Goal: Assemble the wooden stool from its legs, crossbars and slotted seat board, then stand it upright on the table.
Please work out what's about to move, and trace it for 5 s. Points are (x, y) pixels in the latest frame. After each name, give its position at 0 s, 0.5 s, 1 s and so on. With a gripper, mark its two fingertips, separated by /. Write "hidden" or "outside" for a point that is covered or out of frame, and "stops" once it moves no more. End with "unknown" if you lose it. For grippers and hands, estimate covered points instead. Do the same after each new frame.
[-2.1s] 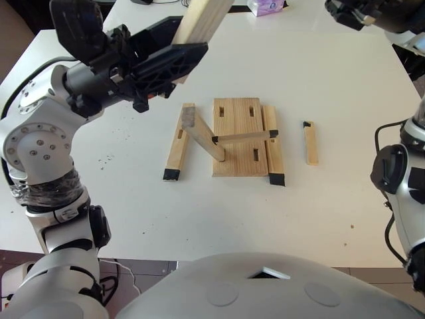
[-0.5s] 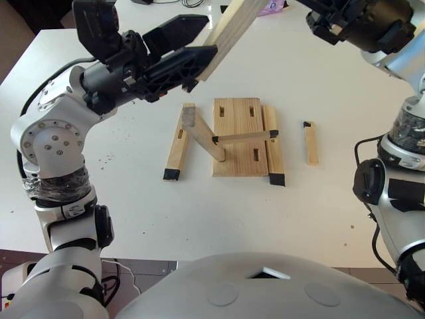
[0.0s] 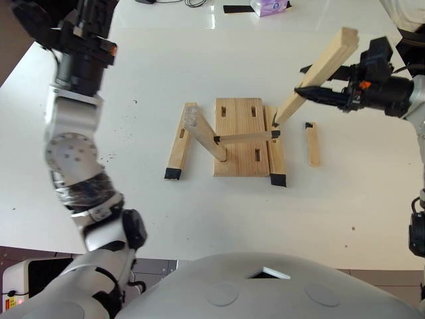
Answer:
slotted wooden seat board: (240, 137) (238, 138) (238, 140) (237, 141) (237, 138) (237, 140) (237, 140) (239, 136) (242, 132) (243, 130) (243, 128)
wooden stool leg: (203, 134) (197, 134) (197, 134) (193, 133) (195, 130) (193, 132) (192, 132) (195, 126) (199, 119) (199, 114) (199, 109)
wooden stool leg: (319, 73) (303, 111) (299, 124) (301, 135) (300, 130) (295, 128) (294, 131) (290, 129) (287, 127) (284, 124) (282, 121)
short wooden crossbar: (247, 138) (241, 139) (241, 143) (238, 142) (238, 138) (237, 140) (236, 141) (239, 135) (242, 129) (243, 125) (241, 122)
left gripper: (110, 0)/(93, 0) (132, 5)/(125, 15) (135, 11)/(126, 22) (139, 21)/(129, 32) (153, 41)/(139, 53) (166, 52)/(150, 63) (178, 58)/(162, 67) (206, 65)/(190, 69) (234, 72)/(218, 72) (247, 77)/(232, 76) (250, 81)/(236, 80)
right gripper: (294, 90)/(299, 70) (278, 128)/(282, 107) (276, 138)/(281, 119) (278, 147)/(283, 128) (277, 144)/(280, 124) (273, 144)/(275, 125) (271, 148)/(273, 128) (270, 144)/(273, 125) (268, 141)/(272, 123) (266, 138)/(270, 120) (264, 135)/(269, 117)

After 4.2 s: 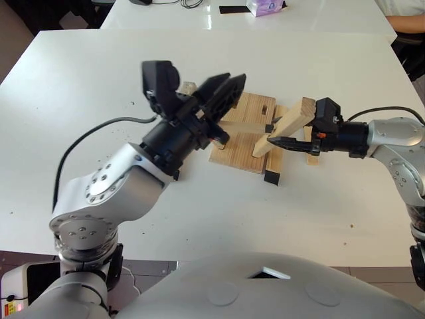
slotted wooden seat board: (243, 131) (243, 129) (243, 127) (242, 125) (242, 124) (244, 124) (238, 129) (235, 129) (236, 128) (236, 125) (235, 124)
wooden stool leg: (200, 116) (199, 112) (198, 107) (198, 104) (197, 103) (202, 103) (197, 114) (195, 116) (199, 115) (200, 112) (199, 110)
wooden stool leg: (286, 126) (283, 123) (281, 120) (279, 117) (279, 116) (283, 115) (280, 119) (278, 119) (279, 117) (280, 113) (279, 111)
short wooden crossbar: (244, 126) (242, 123) (240, 121) (238, 118) (238, 118) (241, 118) (237, 125) (235, 127) (238, 125) (239, 122) (238, 120)
left gripper: (245, 75)/(230, 73) (248, 79)/(234, 77) (251, 82)/(237, 82) (253, 85)/(240, 85) outside outside (165, 70)/(157, 71) (171, 83)/(163, 82) (190, 102)/(182, 98) (171, 87)/(160, 85) (144, 31)/(133, 31)
right gripper: (267, 140)/(272, 122) (265, 136)/(270, 119) (263, 133)/(268, 116) (261, 131)/(266, 113) (261, 130)/(266, 112) (264, 129)/(269, 111) (263, 134)/(265, 116) (261, 135)/(262, 117) (263, 132)/(264, 114) (265, 130)/(269, 107) (274, 65)/(288, 41)

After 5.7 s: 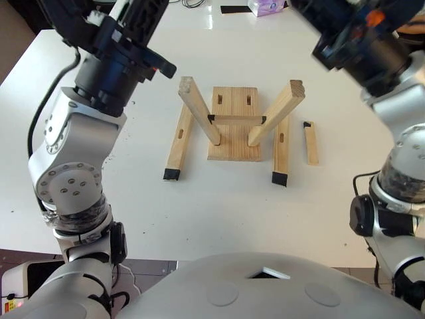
slotted wooden seat board: (235, 124) (235, 122) (234, 122) (235, 122) (237, 128) (234, 139) (232, 144) stops
wooden stool leg: (198, 110) (198, 109) (198, 108) (198, 108) (193, 103) (194, 86) (194, 78) (197, 78) (196, 79) (195, 79) (197, 76)
wooden stool leg: (278, 111) (277, 110) (277, 110) (278, 110) (268, 124) (208, 130) (178, 131) (178, 131) (214, 106) (263, 73) (264, 73)
short wooden crossbar: (237, 120) (237, 119) (236, 119) (237, 118) (230, 123) (206, 117) (194, 113) (196, 113) (210, 102) (228, 87) (230, 86)
wooden stool leg: (281, 146) (281, 146) (281, 146) (281, 146) (281, 146) (291, 162) (294, 170) stops
short wooden crossbar: (311, 143) (311, 143) (311, 143) (311, 143) (311, 143) (328, 157) (335, 164) stops
left gripper: (167, 0)/(159, 0) (187, 27)/(182, 28) outside (191, 145)/(188, 143) (210, 139)/(207, 137) (203, 116)/(200, 113) (162, 93)/(159, 90) (197, 150)/(193, 147) (209, 159)/(205, 156) (203, 132)/(200, 130) (190, 93)/(187, 92)
right gripper: (282, 0)/(292, 0) (264, 27)/(269, 24) (315, 6)/(320, 6) (274, 80)/(277, 78) (252, 122)/(255, 119) (226, 145)/(229, 142) (252, 108)/(256, 104) (260, 116)/(263, 113) (262, 130)/(265, 127) (265, 140)/(268, 137) (290, 121)/(293, 118)

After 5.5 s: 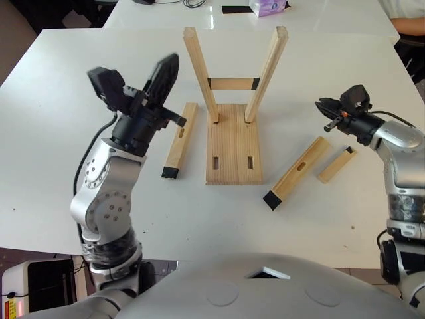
short wooden crossbar: (337, 165) (337, 165) (335, 165) (337, 163) (339, 159) (339, 159) (339, 159) (342, 160) (346, 161) (345, 152) (352, 35)
left gripper: (177, 54)/(173, 54) (164, 43)/(161, 43) (163, 39)/(159, 40) (165, 48)/(161, 49) (159, 52)/(155, 53) (154, 57)/(150, 59) (150, 63)/(146, 64) (149, 67)/(146, 68) (149, 73)/(146, 74) (147, 73)/(144, 74) (171, 22)/(167, 24)
right gripper: (315, 102)/(319, 99) (313, 148)/(318, 136) (314, 180)/(319, 163) (313, 188)/(317, 171) (333, 161)/(339, 146) (328, 156)/(341, 147) (324, 159)/(339, 153) (329, 162)/(345, 155) (336, 170)/(351, 163) (343, 161)/(354, 157) (347, 34)/(362, 33)

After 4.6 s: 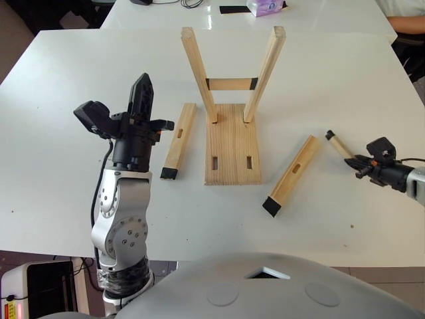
short wooden crossbar: (345, 150) (354, 7) (275, 4) (246, 18) (229, 35) (225, 39) (218, 41) (197, 62) (178, 109) (170, 112) (170, 116)
left gripper: (147, 72)/(143, 74) (177, 9)/(173, 11) (197, 2)/(184, 2) (215, 0)/(196, 0) (232, 0)/(209, 0) (227, 0)/(209, 0) (219, 6)/(204, 4) (200, 41)/(191, 33) (186, 104)/(182, 92) (180, 112)/(177, 99) (180, 116)/(178, 104)
right gripper: (344, 159)/(354, 156) (347, 2)/(364, 3) (271, 10)/(287, 2) (244, 29)/(259, 19) (230, 50)/(244, 41) (229, 58)/(243, 49) (234, 62)/(247, 50) (260, 82)/(273, 63) (266, 79)/(279, 60) (263, 80)/(275, 63) (262, 84)/(274, 67)

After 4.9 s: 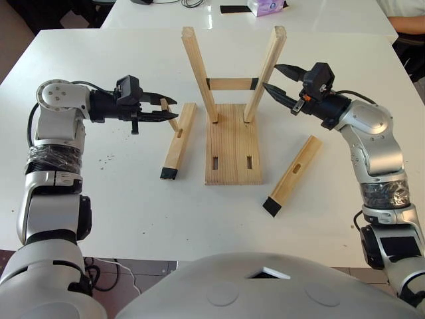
wooden stool leg: (179, 141) (179, 141) (176, 158) (177, 156) (178, 153) (179, 150) (177, 144) (177, 142) stops
short wooden crossbar: (169, 115) (173, 120) (169, 136) (169, 133) (170, 130) (170, 126) (167, 120) stops
left gripper: (179, 116)/(177, 103) (182, 119)/(181, 106) (177, 136)/(176, 124) (178, 131)/(177, 119) (179, 127)/(177, 115) (177, 123)/(174, 111) (162, 121)/(157, 107) (155, 93)/(144, 83) (149, 58)/(133, 56) (143, 23)/(122, 28) (133, 33)/(115, 41)
right gripper: (262, 83)/(274, 66) (263, 88)/(274, 70) (264, 91)/(275, 75) (262, 88)/(274, 73) (261, 85)/(274, 70) (263, 82)/(276, 68) (275, 78)/(291, 66) (275, 78)/(291, 67) (272, 78)/(288, 68) (270, 79)/(286, 68) (264, 81)/(279, 70)

